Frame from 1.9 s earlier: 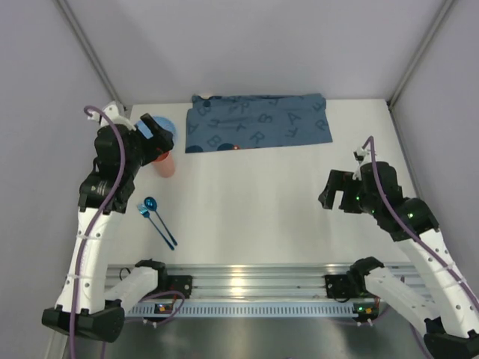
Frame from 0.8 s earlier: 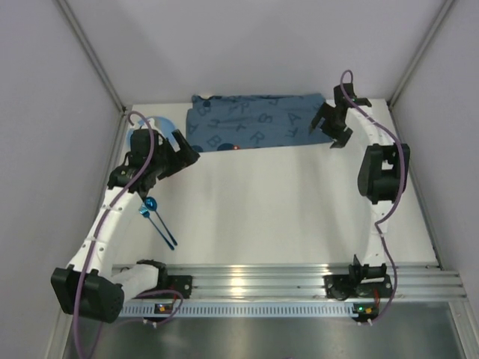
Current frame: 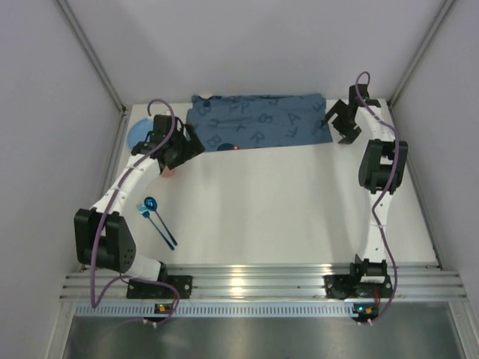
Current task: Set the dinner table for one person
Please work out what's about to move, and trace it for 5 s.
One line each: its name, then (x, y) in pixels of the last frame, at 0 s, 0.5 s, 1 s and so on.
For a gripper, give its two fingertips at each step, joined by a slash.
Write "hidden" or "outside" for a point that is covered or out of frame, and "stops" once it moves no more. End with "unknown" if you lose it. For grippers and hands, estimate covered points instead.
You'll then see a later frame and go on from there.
blue lettered placemat: (258, 123) (258, 123) (258, 125) (260, 130) (263, 145) (268, 151) (281, 129) (271, 175) (266, 186) (268, 195) (269, 196)
robot's left gripper: (184, 161)/(204, 150) (194, 152)/(211, 140) (205, 150)/(219, 137) (211, 153)/(212, 151) (210, 173)/(210, 173) (213, 177)/(213, 177) (218, 117)/(218, 117) (207, 195)/(207, 195) (202, 212)/(209, 209) (184, 183)/(207, 172) (151, 151)/(169, 136)
robot's right gripper: (321, 128)/(337, 142) (301, 133)/(307, 138) (310, 142)/(310, 142) (314, 147)/(314, 147) (319, 174)/(319, 175) (332, 169)/(332, 169) (337, 113)/(337, 113) (331, 216)/(331, 216) (331, 218)/(335, 220) (333, 191)/(357, 205) (321, 182)/(342, 195)

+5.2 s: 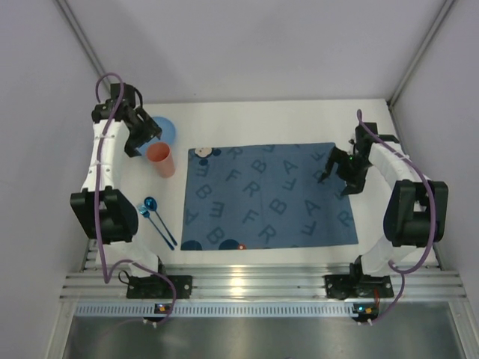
light blue plate: (151, 136) (151, 136) (151, 136) (151, 136) (151, 136) (151, 136) (151, 136) (151, 136) (151, 136) (154, 135) (189, 131)
salmon pink cup: (162, 160) (163, 160) (187, 154) (242, 152) (280, 159) (321, 155) (382, 167) (380, 171) stops
robot's left gripper: (141, 154)/(158, 139) (148, 163)/(157, 155) (161, 157)/(161, 157) (237, 151)/(237, 151) (244, 155)/(250, 155) (191, 143)/(209, 139) (142, 150)/(153, 139) (142, 152)/(152, 142) (138, 156)/(148, 146) (140, 158)/(147, 150) (150, 144)/(150, 144)
robot's right gripper: (320, 182)/(341, 194) (318, 180)/(338, 191) (311, 161)/(331, 172) (253, 144)/(274, 150) (270, 165)/(270, 165) (326, 157)/(326, 157) (394, 171)/(395, 172) (381, 178)/(400, 190) (383, 165)/(404, 178) (380, 158)/(402, 172) (344, 143)/(365, 155)

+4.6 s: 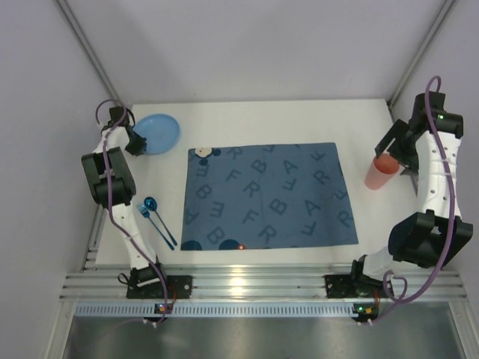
light blue plate: (156, 134) (200, 129) (245, 125) (258, 128) (274, 119) (341, 92) (356, 122) (355, 129) stops
robot's left gripper: (143, 153)/(144, 151) (162, 141)/(162, 141) (220, 130)/(220, 130) (223, 144)/(226, 143) (215, 151)/(231, 145) (172, 168)/(188, 159) (153, 198)/(168, 187) (154, 221)/(164, 213) (154, 225)/(162, 220) (154, 217)/(157, 215) (155, 213)/(155, 213)
robot's right gripper: (380, 158)/(402, 173) (309, 128)/(328, 138) (261, 129)/(275, 139) (269, 143)/(270, 144) (294, 128)/(295, 129) (355, 102)/(356, 103) (369, 135)/(370, 136) (361, 139)/(372, 151) (354, 141)/(365, 153) stops

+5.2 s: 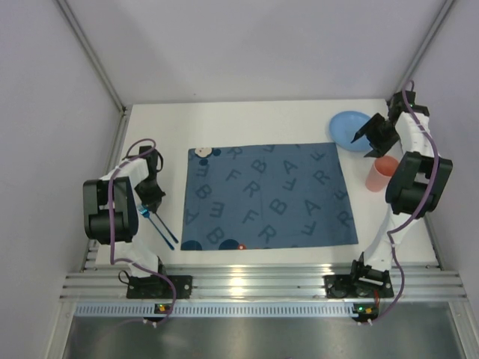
metallic blue spoon: (160, 218) (182, 177) (211, 184) (219, 188) stops
metallic blue fork: (155, 226) (155, 226) (155, 226) (155, 226) (155, 226) (155, 224) (156, 209) (174, 172) (202, 188) (210, 193) (209, 194)
robot's left gripper: (155, 212)/(155, 212) (166, 159)/(166, 159) (216, 175)/(216, 175) (200, 182)/(215, 181) (157, 230)/(167, 220) (156, 230)/(162, 223) (159, 221)/(159, 220) (175, 166)/(175, 166) (212, 189)/(212, 189) (208, 195)/(213, 195) (219, 182)/(222, 182)
robot's right gripper: (353, 143)/(364, 156) (352, 140)/(364, 152) (352, 143)/(364, 156) (351, 147)/(363, 160) (346, 151)/(358, 164) (343, 152)/(355, 165) (344, 149)/(357, 162) (312, 139)/(328, 150) (266, 148)/(283, 153) (266, 167)/(283, 171) (273, 169)/(290, 174)

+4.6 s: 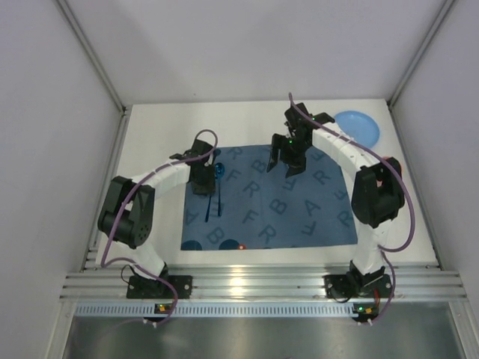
metallic blue spoon: (219, 188) (217, 188) (215, 188) (214, 188) (213, 188) (214, 182) (235, 174) (277, 182) (317, 199) (327, 199) (327, 199)
robot's left gripper: (207, 194)/(214, 194) (221, 185)/(224, 185) (216, 188)/(219, 188) (213, 182)/(216, 182) (213, 192)/(215, 192) (214, 191)/(214, 191) (227, 164)/(227, 164) (285, 182)/(285, 182) (324, 201)/(324, 201) (304, 195)/(329, 191) (228, 164)/(251, 157)
robot's right gripper: (268, 171)/(285, 176) (275, 171)/(292, 176) (284, 171)/(301, 177) (284, 171)/(301, 177) (286, 172)/(303, 177) (287, 172)/(304, 178) (297, 162)/(315, 168) (335, 161)/(357, 172) (340, 180)/(364, 190) (338, 152)/(365, 163) (323, 127)/(346, 134)

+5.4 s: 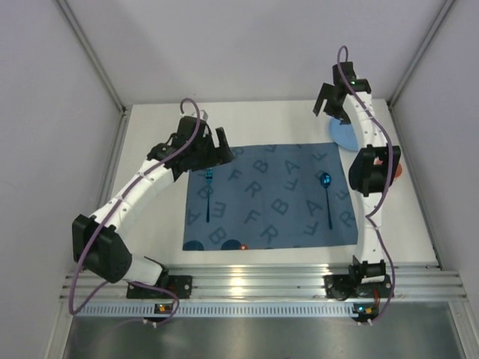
light blue plate: (354, 131) (352, 127) (365, 142) (350, 147) (279, 178) (265, 196) stops
salmon pink cup: (384, 174) (384, 174) (384, 174) (384, 174) (384, 174) (384, 174) (384, 174) (384, 174) (384, 174) (385, 157) (329, 151)
robot's left gripper: (211, 163)/(233, 157) (203, 161)/(223, 153) (206, 157)/(225, 149) (199, 156)/(220, 149) (178, 172)/(200, 164) (176, 174)/(198, 167) (182, 176)/(203, 169) (185, 175)/(207, 168) stops
robot's right gripper: (319, 116)/(341, 123) (322, 131)/(338, 137) (343, 132)/(343, 132) (326, 124)/(326, 124) (253, 173)/(254, 173) (229, 198)/(247, 195) (322, 124)/(347, 133) (370, 151)/(392, 165) (368, 162)/(384, 171) (377, 155)/(378, 155) (315, 147)/(316, 147)

